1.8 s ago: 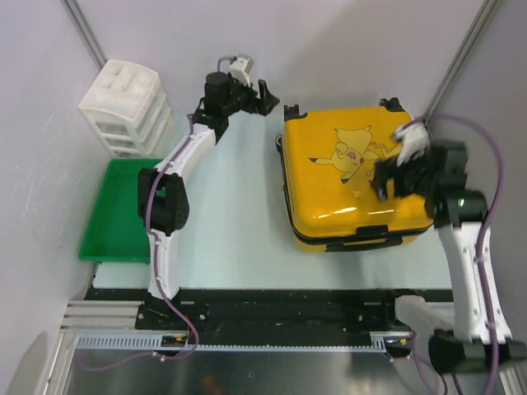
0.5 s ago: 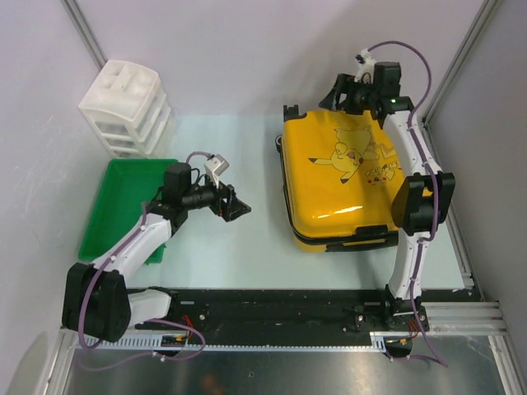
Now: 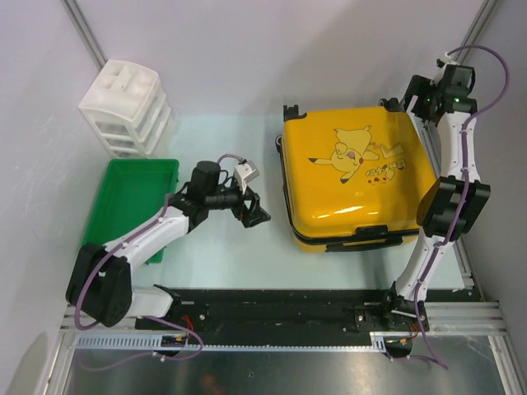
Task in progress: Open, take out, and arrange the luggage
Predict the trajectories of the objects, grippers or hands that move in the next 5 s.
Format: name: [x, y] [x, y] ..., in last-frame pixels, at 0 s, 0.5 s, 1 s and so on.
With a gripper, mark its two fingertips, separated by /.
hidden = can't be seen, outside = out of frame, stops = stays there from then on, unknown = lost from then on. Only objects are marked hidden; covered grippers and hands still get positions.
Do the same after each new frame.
yellow Pikachu suitcase: [356, 177] [346, 178] [312, 186] [338, 166] [338, 165] [338, 165] [338, 165] [338, 164] [332, 158] [329, 154] [330, 153]
robot's left gripper: [259, 198]/[270, 217] [257, 203]/[268, 224] [262, 228]/[273, 249] [293, 207]/[311, 223] [265, 177]/[285, 191] [221, 156]/[243, 162] [217, 146]/[240, 152] [221, 141]/[243, 146] [210, 146]/[232, 150] [247, 194]/[265, 207] [260, 163]/[277, 170]
robot's right gripper: [398, 107]/[422, 114] [372, 108]/[390, 113] [306, 104]/[324, 104] [441, 164]/[458, 181] [416, 198]/[422, 205] [403, 202]/[410, 208] [402, 195]/[411, 202] [396, 200]/[402, 204] [393, 183]/[394, 183] [392, 181]/[392, 181] [390, 188]/[391, 188]

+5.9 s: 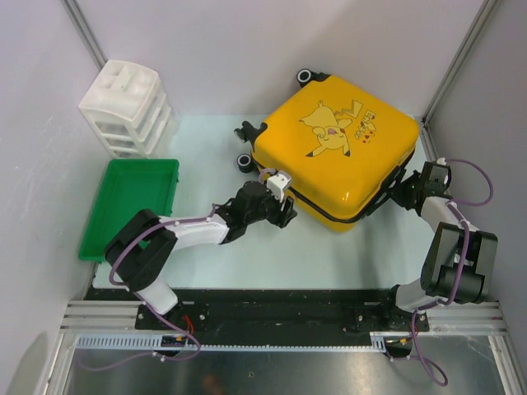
yellow Pikachu suitcase: [333, 151] [333, 151] [333, 152] [334, 152] [337, 151] [341, 150] [344, 149] [344, 149] [344, 149] [344, 159] [344, 172]
robot's left gripper: [284, 203]/[297, 213] [287, 191]/[298, 197] [295, 194]/[295, 194] [258, 170]/[258, 170] [252, 144]/[252, 144] [257, 129]/[263, 137] [218, 138]/[233, 157] [223, 72]/[240, 84] [259, 108]/[273, 117] [254, 157]/[263, 167] [263, 179]/[275, 191]
robot's right gripper: [387, 192]/[387, 192] [387, 192]/[387, 193] [387, 193]/[388, 193] [388, 196]/[389, 197] [389, 197]/[390, 197] [394, 194]/[395, 195] [398, 192]/[398, 193] [402, 183]/[420, 194] [396, 200]/[416, 212] [412, 200]/[431, 215] [433, 221]/[439, 226]

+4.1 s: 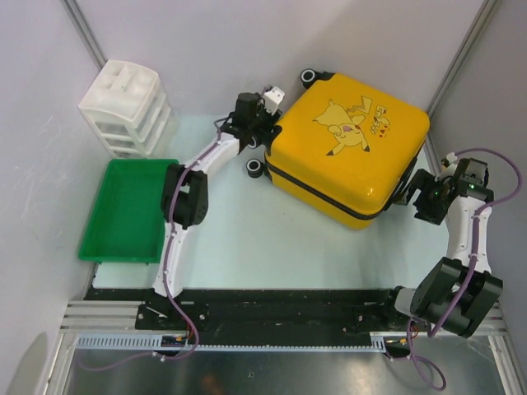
yellow Pikachu suitcase: [344, 149] [344, 162] [344, 174] [338, 169] [328, 158] [332, 165] stops
robot's left gripper: [260, 113]/[273, 123] [258, 166]/[266, 176] [255, 168]/[269, 181] [221, 76]/[244, 85] [233, 89]/[254, 98] [227, 119]/[248, 128] [217, 175]/[236, 188] [253, 230]/[267, 242] [254, 232]/[270, 247] [270, 240]/[285, 260] [298, 241]/[307, 258]
robot's right gripper: [395, 201]/[415, 214] [421, 200]/[440, 215] [427, 224]/[430, 226] [408, 220]/[409, 220] [406, 182]/[408, 184] [390, 204]/[392, 207] [386, 197]/[398, 209] [345, 206]/[354, 174] [321, 259]/[304, 229] [312, 244]/[304, 231] [311, 240]/[303, 226]

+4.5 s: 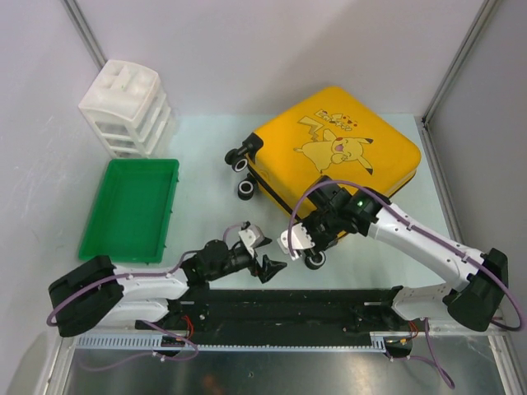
robot's left gripper: [272, 240]/[286, 262] [300, 239]/[310, 255] [305, 232]/[313, 242] [306, 230]/[312, 237] [309, 233]/[313, 237] [307, 233]/[307, 233] [278, 205]/[278, 205] [246, 177]/[246, 177] [222, 139]/[222, 139] [227, 146]/[235, 154] [233, 155]/[239, 167]
robot's right gripper: [311, 243]/[304, 231] [310, 240]/[303, 225] [311, 238]/[304, 223] [311, 238]/[304, 223] [311, 238]/[304, 223] [313, 238]/[306, 222] [314, 237]/[307, 222] [320, 237]/[313, 221] [326, 238]/[320, 221] [333, 240]/[326, 223] [337, 242]/[331, 224]

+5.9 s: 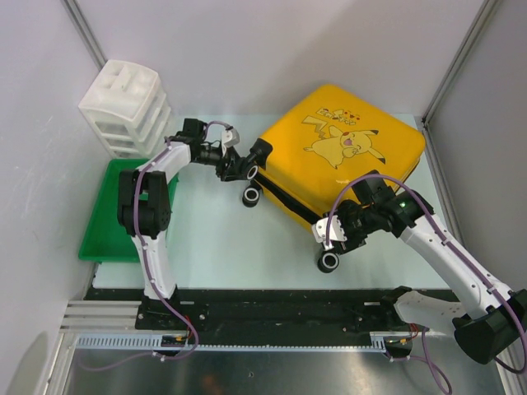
yellow Pikachu suitcase: [338, 165] [338, 165] [338, 165] [339, 163] [339, 162] [339, 161] [343, 163] [347, 166] stops
robot's left gripper: [246, 166]/[248, 178] [250, 170]/[251, 179] [248, 174]/[248, 174] [249, 157]/[249, 157] [226, 133]/[240, 146] [228, 107]/[244, 121] [251, 153]/[262, 168] [250, 166]/[257, 185] [259, 158]/[261, 177] [272, 170]/[271, 182] [272, 184]/[272, 184]
robot's right gripper: [338, 242]/[331, 225] [338, 242]/[331, 225] [338, 242]/[331, 225] [340, 242]/[332, 224] [345, 242]/[339, 215] [349, 204]/[369, 186] [436, 201]/[446, 204] [418, 197]/[428, 198] [413, 191]/[426, 190] [414, 191]/[429, 187] [417, 189]/[432, 185]

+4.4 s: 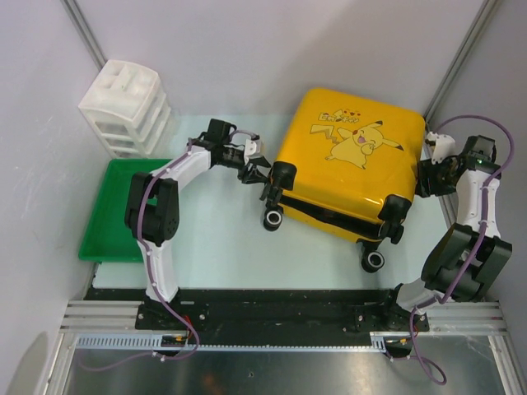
robot's left gripper: [272, 169]/[271, 182] [272, 182]/[272, 182] [273, 198]/[273, 198] [264, 192]/[264, 209] [266, 205]/[266, 212] [262, 204]/[262, 204] [256, 188]/[258, 195] [238, 186]/[245, 201] [254, 178]/[260, 193] [256, 185]/[260, 198] [258, 191]/[258, 191]
robot's right gripper: [414, 191]/[429, 188] [416, 190]/[431, 186] [418, 180]/[437, 174] [415, 173]/[440, 165] [400, 168]/[424, 157] [391, 172]/[411, 161] [391, 174]/[411, 163] [391, 179]/[411, 168] [392, 180]/[413, 168] [396, 182]/[416, 170] [397, 183]/[417, 171]

